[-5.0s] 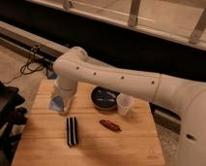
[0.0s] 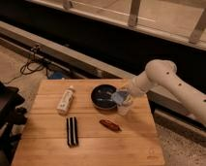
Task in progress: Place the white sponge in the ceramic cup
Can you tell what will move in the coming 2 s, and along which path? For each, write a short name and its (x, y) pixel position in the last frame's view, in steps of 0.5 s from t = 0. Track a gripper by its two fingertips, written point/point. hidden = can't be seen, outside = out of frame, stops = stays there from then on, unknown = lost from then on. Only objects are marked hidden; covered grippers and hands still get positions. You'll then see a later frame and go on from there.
robot's right gripper: (123, 101)/(119, 95) (123, 100)/(119, 95) (122, 100)/(119, 95) (123, 102)/(120, 96) (126, 106)/(120, 95)

